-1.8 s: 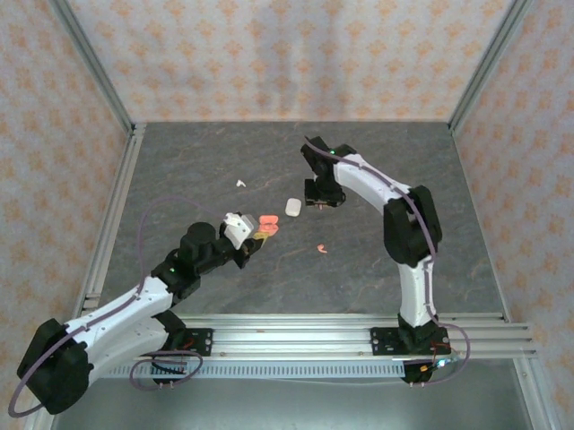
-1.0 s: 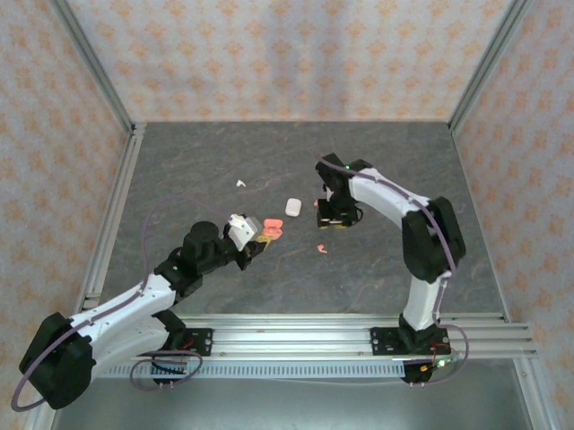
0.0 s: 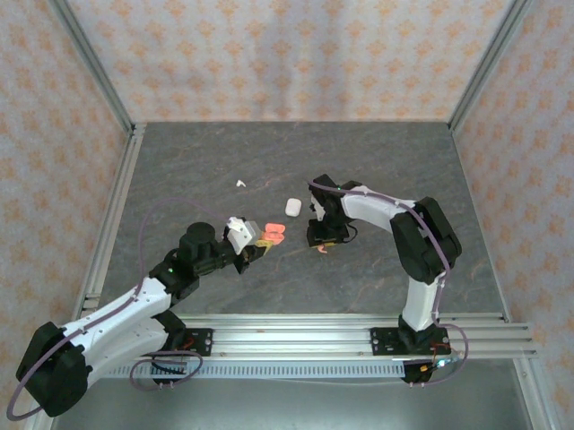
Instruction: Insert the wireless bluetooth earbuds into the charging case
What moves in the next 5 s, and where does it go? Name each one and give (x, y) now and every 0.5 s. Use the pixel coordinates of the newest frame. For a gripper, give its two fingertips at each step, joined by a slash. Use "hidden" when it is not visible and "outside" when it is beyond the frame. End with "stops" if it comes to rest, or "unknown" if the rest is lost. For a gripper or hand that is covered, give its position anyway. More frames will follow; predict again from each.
pink charging case: (274, 234) (274, 234) (274, 227) (274, 207) (274, 183) (267, 177) stops
pink earbud: (321, 249) (321, 249) (322, 235) (304, 203) (282, 167) (284, 165) (276, 170) (280, 175) stops
robot's left gripper: (268, 237)/(270, 241) (268, 237)/(270, 241) (267, 235)/(269, 238) (270, 206)/(272, 210) (269, 189)/(271, 192) (263, 185)/(266, 188) stops
robot's right gripper: (314, 245)/(325, 244) (316, 247)/(324, 246) (320, 241)/(322, 241) (323, 170)/(324, 170) (286, 159)/(286, 159) (290, 159)/(290, 159) (280, 165)/(280, 165) (284, 172)/(284, 172) (284, 174)/(286, 175) stops

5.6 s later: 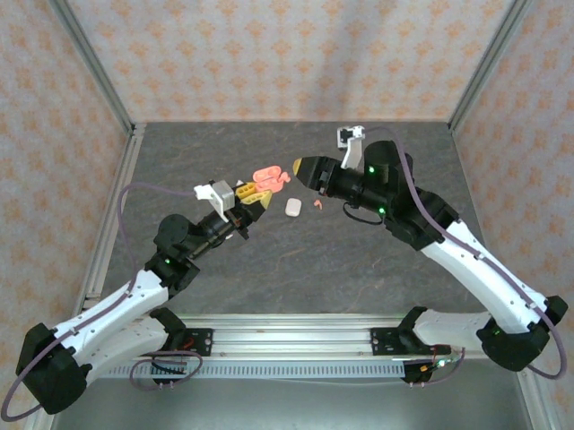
pink charging case: (268, 179) (271, 181) (274, 182) (275, 183) (275, 184) (276, 185) stops
pink earbud: (284, 177) (283, 183) hidden hidden hidden (284, 189) hidden hidden hidden hidden (286, 191)
robot's right gripper: (295, 165)/(305, 167) (283, 179)/(293, 181) (280, 184)/(290, 186) (283, 188)/(293, 189) (295, 177)/(308, 178) (285, 181)/(298, 182) (285, 186)/(297, 186) (284, 189)/(296, 188) (281, 189)/(292, 188) (275, 188)/(287, 187) (275, 185)/(287, 184)

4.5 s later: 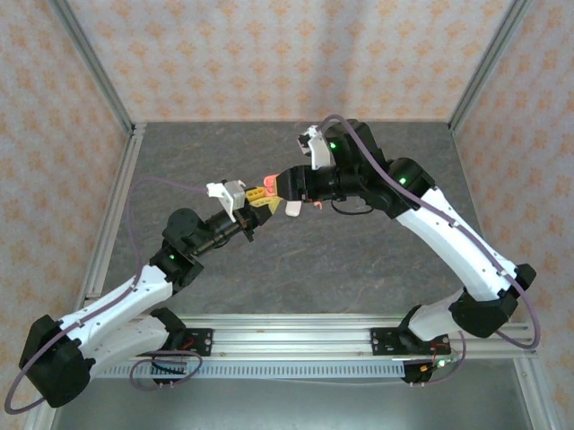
pink charging case: (278, 187) (279, 188) (280, 196) (282, 207) (282, 208) (283, 209) (287, 205) (294, 196) (313, 176) (321, 168) (325, 166)
pink earbud: hidden (286, 191) (286, 200) (287, 211) (287, 211) (288, 212) (292, 208) (300, 199) (318, 178) hidden hidden
pink earbud: (318, 204) (318, 204) (318, 204) (318, 204) (318, 204) (323, 205) hidden hidden (328, 165) (321, 165) (322, 166)
robot's left gripper: (273, 192)/(276, 195) (273, 192)/(276, 196) (273, 205)/(275, 208) (276, 211)/(278, 215) (276, 212)/(278, 216) (276, 213)/(279, 216) (277, 214)/(280, 217) (288, 201)/(290, 205) (312, 179)/(315, 182) (314, 173)/(318, 176) (320, 171)/(323, 174)
robot's right gripper: (275, 188)/(287, 187) (275, 184)/(287, 184) (311, 166)/(325, 167) (308, 201)/(321, 198) (314, 201)/(325, 199) (317, 205)/(324, 205) (323, 207)/(326, 207) (338, 160)/(340, 161) (330, 160)/(331, 161) stops

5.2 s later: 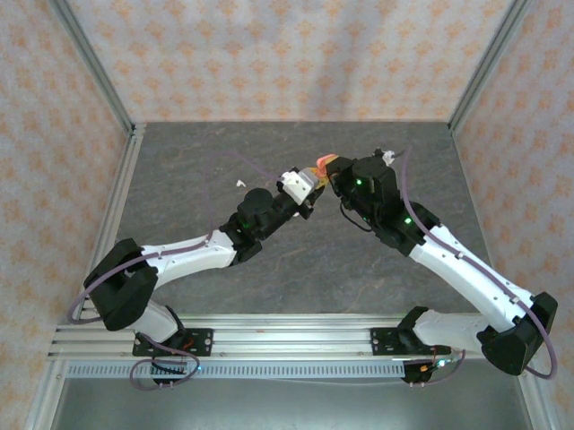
pink charging case: (327, 166) (326, 165) (327, 166) (327, 168) (327, 171) (323, 179) (327, 194) (323, 189) (292, 188) (272, 193) (265, 197)
pink earbud: hidden hidden hidden hidden hidden (328, 185) (332, 198) hidden hidden hidden hidden
pink earbud: (324, 167) (323, 166) (323, 167) (323, 169) (322, 171) (318, 181) (322, 195) hidden hidden hidden hidden
robot's left gripper: (321, 172)/(324, 175) (320, 170)/(324, 173) (321, 171)/(324, 174) (321, 174)/(324, 177) (320, 175)/(324, 178) (313, 178)/(316, 181) (320, 198)/(322, 202) (318, 192)/(320, 196) (282, 180)/(285, 181) (266, 197)/(269, 198) (249, 193)/(265, 196)
robot's right gripper: (331, 163)/(332, 165) (329, 161)/(330, 163) (327, 163)/(328, 165) (326, 165)/(329, 173) (328, 164)/(334, 175) (343, 129)/(353, 137) (320, 173)/(320, 173) (324, 176)/(325, 178) (329, 174)/(339, 179) (294, 181)/(311, 183) (300, 191)/(317, 195)

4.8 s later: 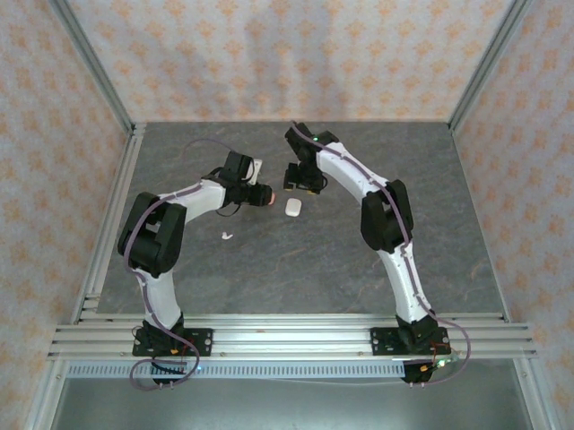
white charging case: (293, 207) hidden hidden hidden hidden (300, 206) (297, 201) (289, 178) (281, 155) (273, 151) (276, 151)
robot's left gripper: (255, 193)/(268, 195) (268, 188)/(285, 194) (281, 207)/(298, 214) (287, 208)/(298, 213) (287, 212)/(295, 219) (293, 203)/(298, 214) (292, 209)/(297, 219) (285, 202)/(293, 217) (242, 167)/(262, 172) (260, 159)/(268, 154) (271, 151)/(273, 149)
robot's right gripper: (291, 189)/(307, 192) (326, 188)/(342, 195) (332, 196)/(347, 203) (328, 191)/(342, 198) (323, 187)/(334, 195) (309, 191)/(320, 200) (299, 203)/(308, 209) (295, 204)/(297, 205) (289, 158)/(289, 160) (277, 153)/(278, 154) (280, 152)/(281, 153)

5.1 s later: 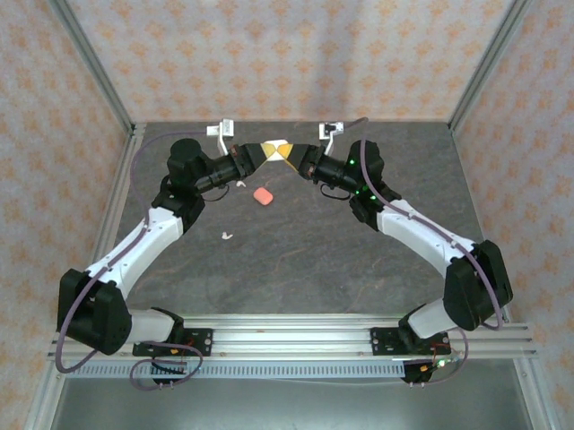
white charging case: (276, 150) (277, 154) (275, 160) (259, 179) (243, 197) (231, 212) (227, 218) (225, 220) (224, 220) stops
white earbud: (240, 184) hidden hidden hidden hidden (240, 184) (240, 184) hidden hidden (257, 232) (272, 241)
robot's left gripper: (271, 151)/(273, 150) (269, 154)/(271, 153) (270, 163)/(270, 163) (268, 187)/(269, 188) (240, 204)/(241, 205) (224, 217)/(225, 218) (221, 225)/(222, 225) (219, 226)/(220, 226) (219, 226)/(219, 227) stops
robot's right gripper: (280, 152)/(281, 153) (280, 153)/(281, 154) (281, 160)/(285, 162) (288, 162)/(294, 166) (281, 166)/(291, 170) (242, 169)/(254, 169) (239, 182)/(251, 182) (235, 179)/(244, 179) (238, 188)/(242, 188) (242, 210)/(245, 210) (277, 237)/(285, 236)

